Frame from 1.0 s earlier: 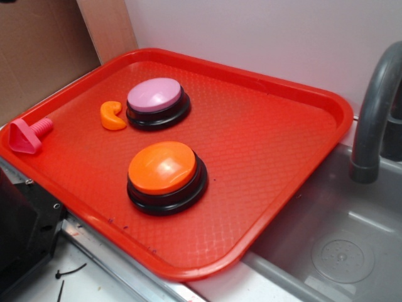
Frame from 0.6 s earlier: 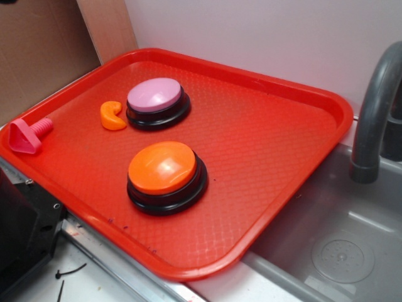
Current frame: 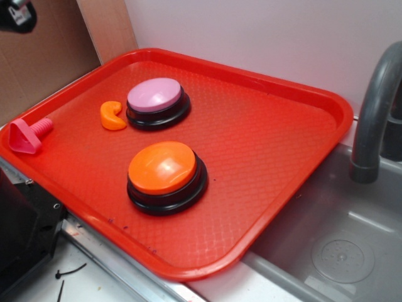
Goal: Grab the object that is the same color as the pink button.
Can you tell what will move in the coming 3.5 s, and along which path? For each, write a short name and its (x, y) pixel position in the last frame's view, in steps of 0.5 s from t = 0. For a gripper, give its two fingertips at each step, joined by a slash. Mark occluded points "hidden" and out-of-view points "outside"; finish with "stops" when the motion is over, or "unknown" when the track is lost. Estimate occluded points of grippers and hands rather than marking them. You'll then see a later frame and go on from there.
pink plastic toy bolt: (29, 135) (29, 135) (29, 135) (29, 135) (30, 136) (29, 136) (26, 135) (20, 100)
robot's right gripper: outside/(25, 26) outside/(35, 72) outside/(45, 95) (6, 103)/(50, 112) (26, 123)/(65, 131) (33, 132)/(63, 137) (28, 134)/(49, 137) (29, 103)/(50, 105)

